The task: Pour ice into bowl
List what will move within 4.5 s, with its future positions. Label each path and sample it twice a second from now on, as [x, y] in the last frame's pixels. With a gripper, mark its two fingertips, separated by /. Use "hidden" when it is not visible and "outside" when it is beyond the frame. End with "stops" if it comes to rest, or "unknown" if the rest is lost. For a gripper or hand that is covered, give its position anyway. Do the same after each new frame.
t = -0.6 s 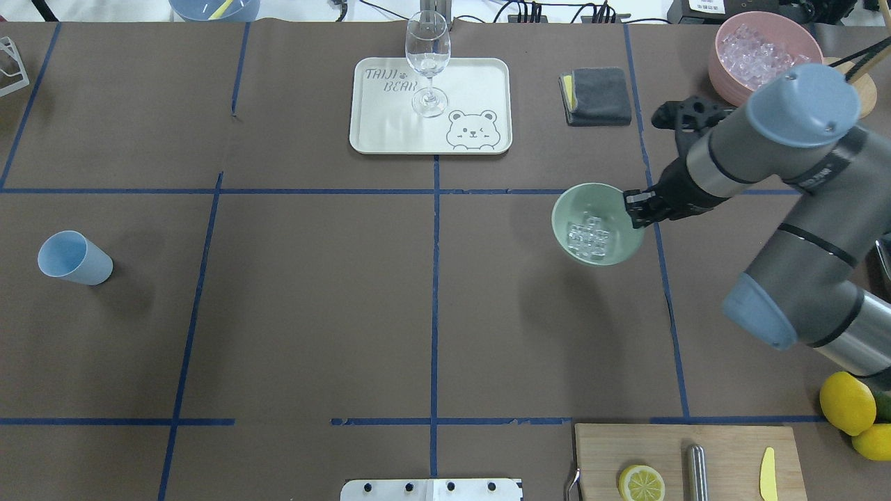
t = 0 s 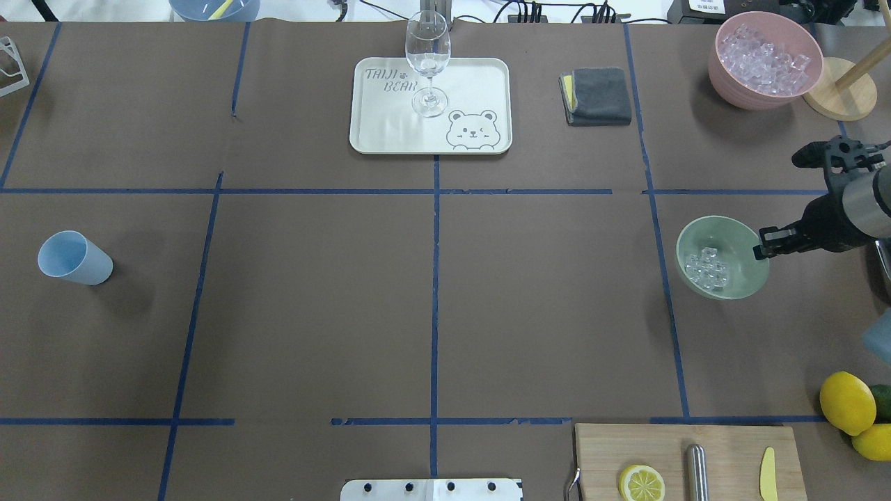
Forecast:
green bowl with ice: [723, 257] [738, 265] [754, 274] [763, 278] stops
robot's right gripper: [756, 254]/[758, 254] [793, 272]/[795, 272] [792, 270]/[803, 269] [838, 241]/[879, 236] outside outside outside outside outside outside

